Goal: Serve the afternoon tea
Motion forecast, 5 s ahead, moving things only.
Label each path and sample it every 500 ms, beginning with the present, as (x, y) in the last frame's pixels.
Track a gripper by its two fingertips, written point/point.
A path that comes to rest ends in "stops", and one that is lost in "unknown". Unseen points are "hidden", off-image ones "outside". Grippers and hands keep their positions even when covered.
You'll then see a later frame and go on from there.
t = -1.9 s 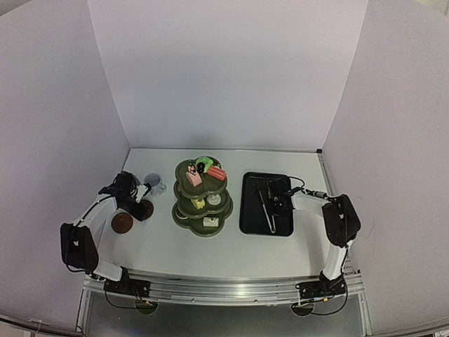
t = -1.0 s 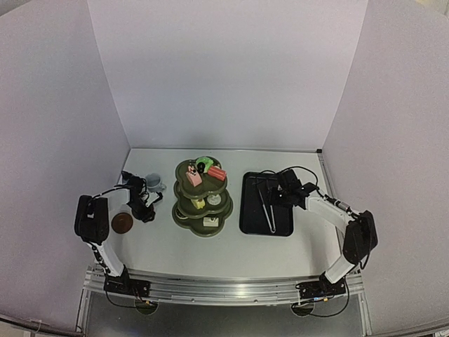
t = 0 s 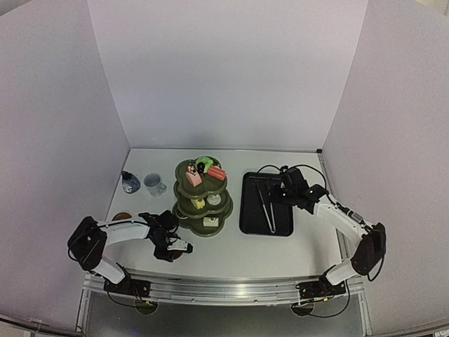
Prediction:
brown wooden coaster: (173, 249) (211, 251) (216, 251) stops
brown wooden coaster: (122, 223) hidden hidden (122, 223) (122, 223) (122, 223) (125, 224) (145, 239) (167, 254) (182, 254) (180, 251)
left gripper: (159, 258)/(171, 260) (196, 256)/(209, 261) (204, 246)/(217, 251) (167, 244)/(183, 250) (130, 236)/(141, 239) (119, 231)/(129, 233) (122, 231)/(131, 230) (139, 246)/(148, 248) (159, 257)/(170, 262) (166, 251)/(178, 256) (161, 249)/(174, 253)
right gripper: (270, 201)/(274, 187) (275, 201)/(279, 187) (278, 201)/(281, 187) (279, 201)/(282, 187) (279, 201)/(282, 187) (280, 201)/(283, 187) (280, 201)/(283, 187) (280, 201)/(284, 188) (281, 203)/(284, 190) stops

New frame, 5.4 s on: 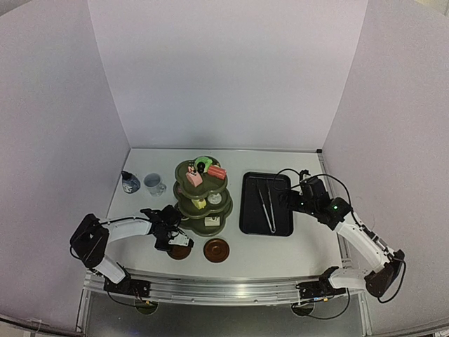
blue patterned teapot: (130, 183) (130, 183) (130, 183) (130, 183) (130, 183) (130, 183) (129, 183) (129, 187) (128, 207) (139, 209) (146, 218)
left gripper: (157, 247)/(170, 251) (144, 223)/(155, 223) (131, 199)/(140, 195) (125, 187)/(133, 182) (124, 180)/(130, 177) (123, 176)/(127, 174) (125, 180)/(129, 177) (126, 185)/(129, 183) (125, 203)/(127, 200) (136, 207)/(137, 203) (143, 214)/(145, 209)
right gripper: (282, 205)/(283, 192) (281, 205)/(282, 192) (280, 205)/(281, 192) (280, 205)/(281, 192) (280, 205)/(281, 192) (280, 205)/(280, 193) (279, 206)/(279, 193) (272, 206)/(271, 192) (230, 224)/(225, 210) (154, 239)/(151, 219) (148, 238)/(146, 226)

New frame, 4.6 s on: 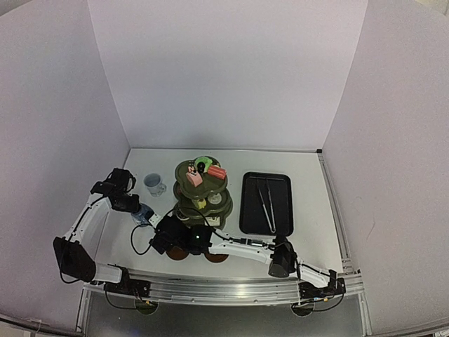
blue patterned teapot: (142, 213) (148, 219) (151, 219) (153, 221) (155, 226) (167, 236) (197, 244) (216, 243) stops
left gripper: (138, 211)/(139, 206) (145, 215)/(147, 210) (147, 216)/(149, 210) (149, 217)/(150, 210) (150, 217)/(153, 207) (149, 211)/(154, 199) (148, 209)/(154, 197) (151, 212)/(157, 202) stops
right gripper: (151, 242)/(149, 223) (147, 237)/(145, 227) (150, 238)/(149, 227) (155, 239)/(153, 227) (161, 240)/(160, 230) (177, 244)/(177, 236) (208, 244)/(208, 239) (226, 241)/(227, 237) stops

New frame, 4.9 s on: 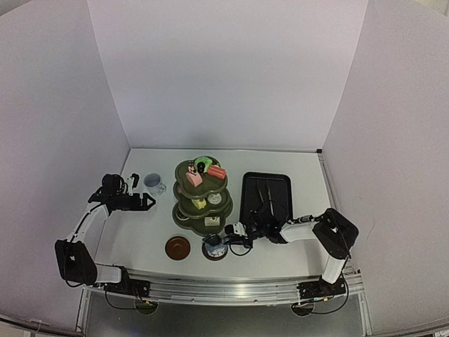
light blue mug: (154, 185) (154, 185) (154, 185) (154, 185) (154, 185) (155, 184) (155, 184) (155, 183) (154, 190) (155, 209) (171, 230)
left gripper: (149, 209)/(156, 201) (149, 209)/(155, 200) (149, 209)/(155, 200) (149, 209)/(155, 200) (147, 199)/(153, 191) (146, 188)/(151, 180) (147, 185)/(151, 178) (148, 181)/(151, 177) (146, 187)/(149, 183) (146, 208)/(149, 204) (160, 231)/(162, 227)
right gripper: (226, 243)/(227, 239) (226, 242)/(226, 238) (225, 242)/(226, 237) (225, 244)/(226, 237) (226, 246)/(226, 231) (226, 245)/(227, 222) (225, 242)/(229, 217) (224, 238)/(231, 211) (222, 237)/(231, 209) (218, 238)/(228, 212) (219, 237)/(229, 211)

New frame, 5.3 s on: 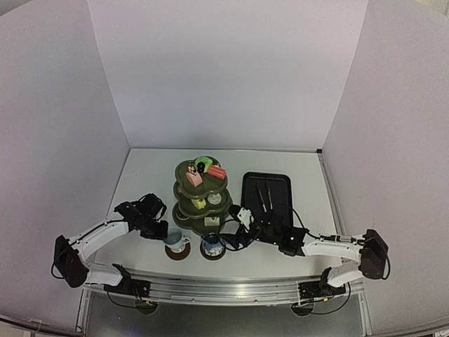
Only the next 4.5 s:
left gripper: (165, 239)/(167, 234) (164, 244)/(167, 239) (164, 243)/(167, 239) (166, 243)/(169, 239) (167, 244)/(171, 239) (160, 234)/(163, 226) (141, 207)/(140, 194) (132, 210)/(128, 195) (133, 220)/(131, 205) (135, 228)/(133, 212)
right gripper: (220, 236)/(232, 210) (221, 239)/(233, 213) (220, 239)/(233, 214) (220, 239)/(233, 214) (220, 238)/(233, 213) (242, 228)/(253, 206) (296, 206)/(301, 190) (315, 213)/(316, 198) (313, 223)/(315, 206) (312, 230)/(314, 211)

